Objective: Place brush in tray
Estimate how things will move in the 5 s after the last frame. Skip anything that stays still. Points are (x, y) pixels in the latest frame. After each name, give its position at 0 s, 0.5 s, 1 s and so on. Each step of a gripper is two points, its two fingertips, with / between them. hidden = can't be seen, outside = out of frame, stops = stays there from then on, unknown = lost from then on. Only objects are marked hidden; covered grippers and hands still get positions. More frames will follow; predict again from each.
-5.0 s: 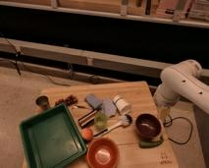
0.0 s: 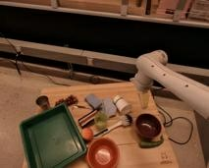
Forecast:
robot's right gripper: (142, 108)/(132, 85) (140, 109)/(129, 86) (138, 110)/(126, 88) (137, 112)/(123, 90) (138, 114)/(123, 92) (138, 115)/(122, 94) (137, 116)/(120, 95) (136, 117)/(119, 96) (134, 115)/(120, 99) (125, 118)/(110, 102) (120, 128)/(105, 111)

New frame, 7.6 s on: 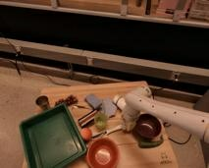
white dish brush: (112, 130) (114, 128) (117, 125) (119, 123) (121, 121) (121, 119) (113, 120) (105, 122) (98, 125) (99, 127) (101, 128)
translucent green cup: (101, 121) (101, 121) (101, 121) (101, 121) (101, 121) (101, 121) (99, 121) (97, 121) (92, 123) (93, 124) (95, 125)
robot's right gripper: (128, 131)/(121, 120) (129, 131)/(122, 118) (126, 126)/(125, 124) (127, 125)/(127, 123) (134, 118)/(133, 117) (139, 109)/(139, 108) (131, 109)/(131, 107) (119, 109)/(118, 108) (108, 111)/(106, 108) (108, 109)/(107, 108) (108, 100)/(107, 98)

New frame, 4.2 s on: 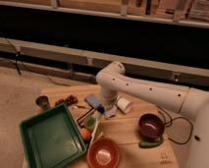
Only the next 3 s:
white dish brush: (96, 126) (100, 127) (101, 129) stops
robot's right gripper: (106, 111)/(105, 109) (108, 106)/(108, 105) (107, 98)/(105, 95) (111, 111)/(102, 99) (112, 121)/(100, 106) (112, 126)/(99, 112) (115, 130)/(100, 117)

